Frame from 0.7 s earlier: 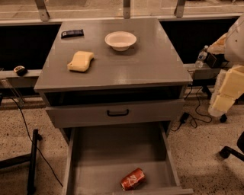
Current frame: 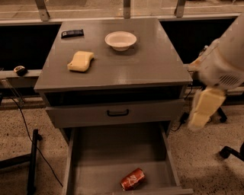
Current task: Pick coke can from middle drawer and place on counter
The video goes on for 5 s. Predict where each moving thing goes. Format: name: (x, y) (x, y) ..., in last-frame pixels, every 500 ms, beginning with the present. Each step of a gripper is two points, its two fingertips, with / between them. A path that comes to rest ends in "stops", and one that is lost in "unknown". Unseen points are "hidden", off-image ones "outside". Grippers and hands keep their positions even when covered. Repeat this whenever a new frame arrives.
white gripper with yellow fingers: (188, 67)/(194, 128) (175, 82)/(186, 141) (162, 97)/(178, 153) (157, 113)/(180, 161) (158, 114)/(182, 159) (155, 117)/(179, 159) (147, 126)/(174, 164) (140, 135)/(170, 168) (133, 147)/(163, 177) (127, 159)/(154, 185) (125, 168)/(143, 187)

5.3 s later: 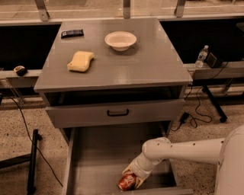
red coke can: (129, 181) (136, 173) (150, 154) (159, 136) (169, 121) (176, 107) (177, 94) (164, 81) (150, 69) (142, 66) (136, 66)
white gripper with yellow fingers: (123, 174)/(136, 187) (130, 164)/(143, 178) (143, 146)/(156, 161) (152, 128)/(166, 143) (162, 111)/(173, 129) (168, 97)/(181, 115) (169, 83)/(183, 102) (157, 71)/(170, 90) (145, 59)/(157, 79) (139, 57)/(148, 77) (135, 56)/(140, 77)

